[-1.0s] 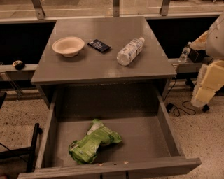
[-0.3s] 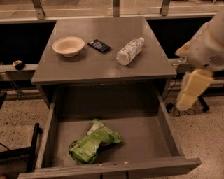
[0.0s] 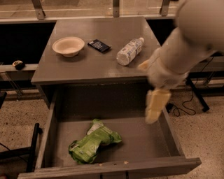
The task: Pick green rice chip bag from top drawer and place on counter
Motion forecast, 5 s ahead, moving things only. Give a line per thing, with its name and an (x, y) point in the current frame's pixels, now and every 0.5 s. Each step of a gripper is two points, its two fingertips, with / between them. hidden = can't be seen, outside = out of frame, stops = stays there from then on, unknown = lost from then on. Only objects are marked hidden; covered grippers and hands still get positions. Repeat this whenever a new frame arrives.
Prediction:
green rice chip bag: (94, 142) (94, 142) (94, 142) (94, 143) (94, 143) (93, 143) (93, 139) (105, 114) (115, 98) (120, 95) (127, 89)
robot gripper with yellow fingers: (138, 67)/(150, 121) (114, 93)/(137, 143) (101, 94)/(125, 140) (95, 110)/(118, 145) (88, 127)/(111, 149) (85, 137)/(106, 150) (86, 134)/(104, 144) (97, 109)/(113, 120) (108, 91)/(122, 103) (114, 87)/(128, 99) (122, 80)/(136, 93)

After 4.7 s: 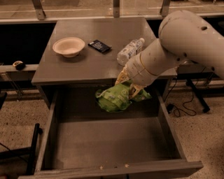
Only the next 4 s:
green rice chip bag: (121, 94) (131, 86) (140, 78) (147, 70) (152, 59) (147, 55) stops
robot gripper with yellow fingers: (115, 86)/(129, 98) (125, 77)/(140, 90) (134, 69)/(150, 81) (142, 61)/(159, 74) (149, 51)/(161, 63) (145, 47)/(157, 59) (143, 43)/(157, 60) (142, 38)/(160, 64) (140, 33)/(162, 67)

